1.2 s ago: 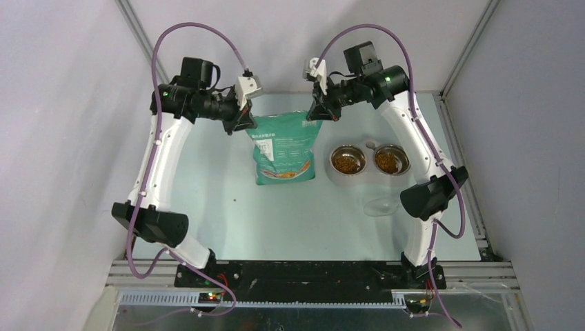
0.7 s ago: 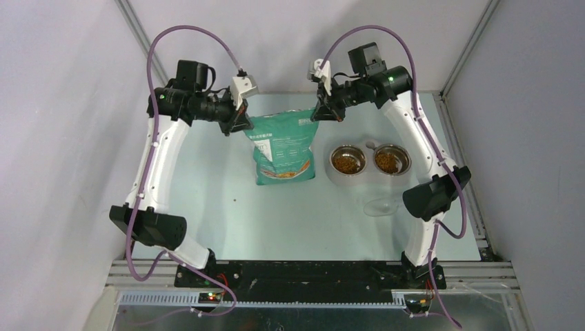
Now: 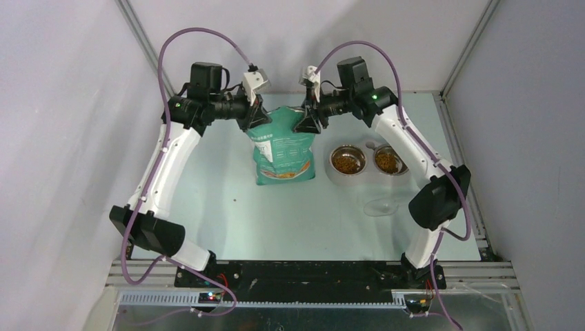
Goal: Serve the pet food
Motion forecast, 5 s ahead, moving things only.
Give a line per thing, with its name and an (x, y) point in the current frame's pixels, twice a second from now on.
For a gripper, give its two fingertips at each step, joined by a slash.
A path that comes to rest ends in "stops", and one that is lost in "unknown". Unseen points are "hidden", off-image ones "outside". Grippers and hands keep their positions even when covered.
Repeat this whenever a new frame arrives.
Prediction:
robot's left gripper: (272, 119)/(273, 120) (271, 117)/(273, 121) (271, 123)/(272, 124) (271, 121)/(272, 123) (270, 122)/(270, 122) (270, 121)/(270, 121) (272, 116)/(274, 119) (278, 118)/(278, 118) (267, 122)/(267, 122) (258, 123)/(258, 123) (257, 121)/(257, 121)
robot's right gripper: (292, 131)/(292, 121) (287, 127)/(289, 114) (281, 129)/(281, 115) (283, 118)/(283, 118) (286, 120)/(286, 120) (280, 120)/(280, 114) (279, 119)/(279, 119) (282, 118)/(282, 118) (281, 119)/(281, 119) (291, 115)/(291, 114) (305, 116)/(305, 116)

